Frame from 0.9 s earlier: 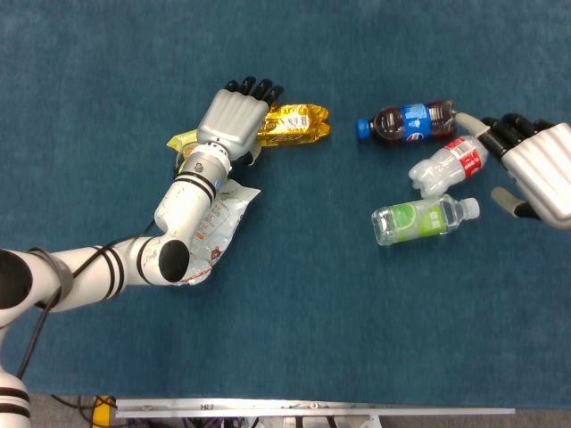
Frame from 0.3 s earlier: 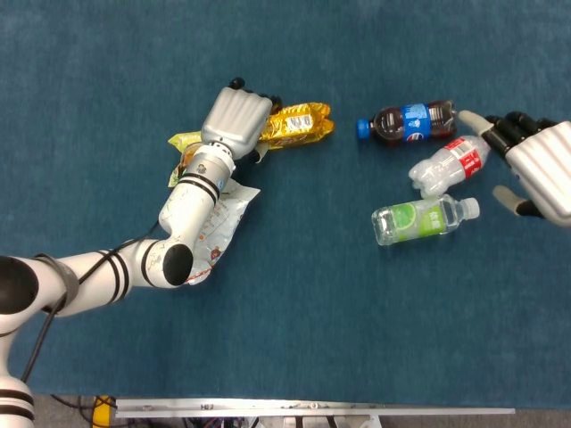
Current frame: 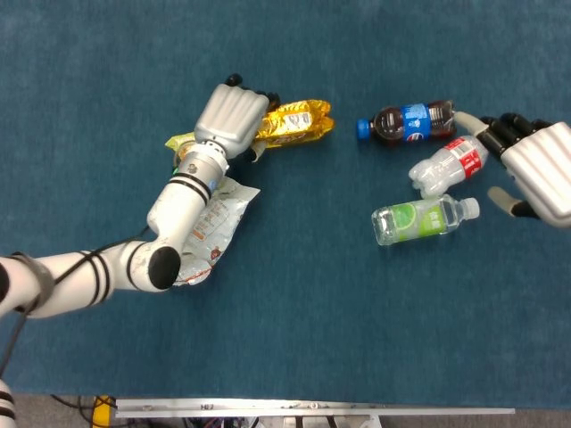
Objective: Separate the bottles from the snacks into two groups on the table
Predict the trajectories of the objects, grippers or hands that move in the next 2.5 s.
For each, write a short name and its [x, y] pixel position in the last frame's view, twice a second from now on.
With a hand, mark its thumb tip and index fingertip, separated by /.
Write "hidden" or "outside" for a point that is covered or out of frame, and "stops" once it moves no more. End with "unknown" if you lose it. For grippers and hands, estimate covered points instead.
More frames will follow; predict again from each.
gold foil snack pack: [274, 127] [217, 124] [172, 155] [164, 179] stops
small yellow-green snack bag: [194, 159] [185, 156] [181, 155] stops
left robot hand: [260, 148]/[275, 99] [199, 150]/[215, 96] [158, 177]/[172, 128] [141, 189]/[166, 122] [106, 168]/[117, 94] [43, 170]/[38, 95]
right robot hand: [491, 190]/[456, 115] [486, 193]/[451, 118] [488, 196]/[454, 120] [518, 188]/[493, 108] outside outside

